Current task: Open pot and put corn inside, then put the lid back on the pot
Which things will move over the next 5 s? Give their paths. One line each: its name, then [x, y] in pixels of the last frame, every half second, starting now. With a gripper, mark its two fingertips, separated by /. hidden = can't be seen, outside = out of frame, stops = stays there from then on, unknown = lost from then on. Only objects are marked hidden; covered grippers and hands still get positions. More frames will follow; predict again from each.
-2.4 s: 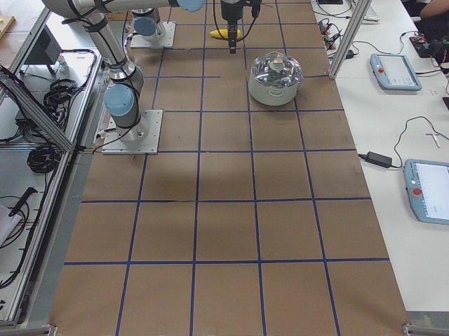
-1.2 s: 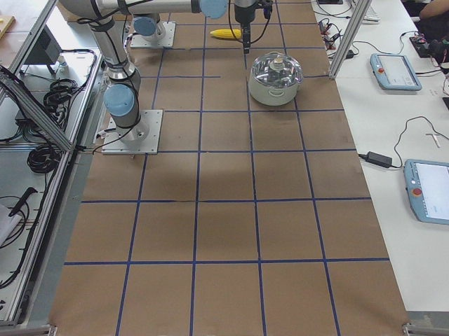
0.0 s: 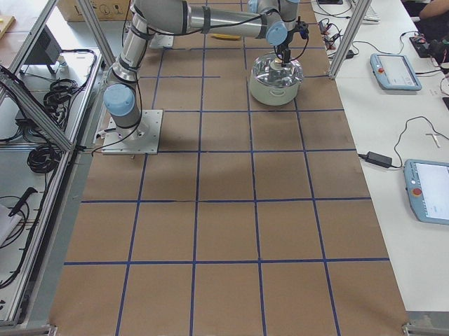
glass pot lid: [276, 69] [276, 69] [276, 69] [276, 69] [276, 69] [277, 63] [279, 48] [279, 34] [252, 19] [238, 22] [232, 34]
robot's left gripper: outside outside outside outside outside outside outside outside/[237, 5] [232, 17]/[230, 24] [227, 26]/[225, 33] [228, 31]/[226, 38]
robot's right gripper: [279, 56]/[283, 68] [285, 58]/[289, 70] [283, 59]/[287, 70] [280, 59]/[284, 70] [277, 61]/[281, 70] [278, 62]/[280, 69] [283, 50]/[285, 56] [279, 23]/[281, 30] [250, 2]/[252, 9] [235, 6]/[237, 13] [229, 21]/[231, 28]

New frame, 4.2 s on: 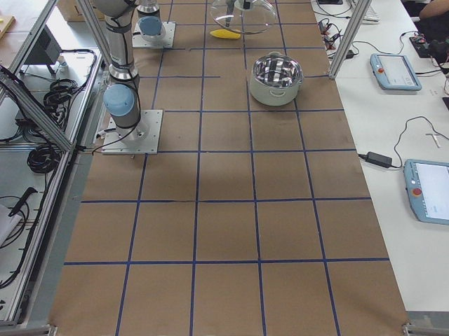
glass pot lid: [243, 14] [236, 26] [229, 38] [226, 48] [224, 56] [222, 62] [222, 63] [222, 65] stops
yellow corn cob: [226, 34] [226, 34] [226, 34] [231, 31] [239, 28] [249, 30] [262, 39] [275, 49] [277, 56] [277, 64] [279, 83]
robot's left gripper: [230, 20]/[228, 28] [227, 28]/[225, 35] [229, 32]/[227, 39] [230, 34]/[229, 37] [238, 31]/[238, 33] [254, 27]/[253, 29] [272, 31]/[272, 33] [281, 48]/[281, 51] [280, 58]/[281, 61] [280, 61]/[281, 67] [280, 58]/[282, 68]
robot's right gripper: [245, 3]/[247, 10] [232, 10]/[234, 17] [229, 27]/[230, 34] [226, 43]/[227, 50] [224, 50]/[224, 57] [223, 52]/[223, 59] [222, 54]/[223, 61] [223, 55]/[223, 63] stops

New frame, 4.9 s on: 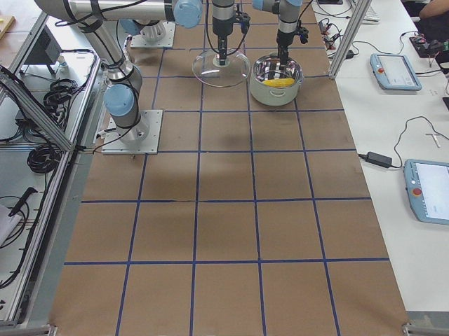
glass pot lid: [221, 67] [226, 66] [231, 65] [244, 65] [261, 65] [270, 65] [280, 65] [282, 66] [280, 68] stops
robot's left gripper: [280, 60]/[282, 69] [280, 43]/[282, 53] [271, 14]/[272, 25] outside/[250, 1] outside stops
robot's right gripper: [222, 58]/[222, 66] [224, 58]/[225, 65] [229, 57]/[230, 64] [239, 56]/[240, 64] [259, 57]/[261, 64] [275, 57]/[277, 64] [284, 57]/[286, 64] [285, 58]/[287, 65] [282, 60]/[284, 67] [279, 63]/[281, 69] [278, 63]/[280, 69]

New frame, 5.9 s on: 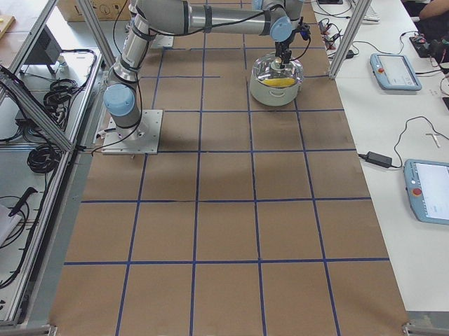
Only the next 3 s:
robot's right gripper: [277, 59]/[281, 69] [280, 52]/[285, 64] [271, 40]/[275, 54] [239, 42]/[240, 57] [236, 46]/[236, 61] [235, 44]/[236, 59] [236, 42]/[237, 57]

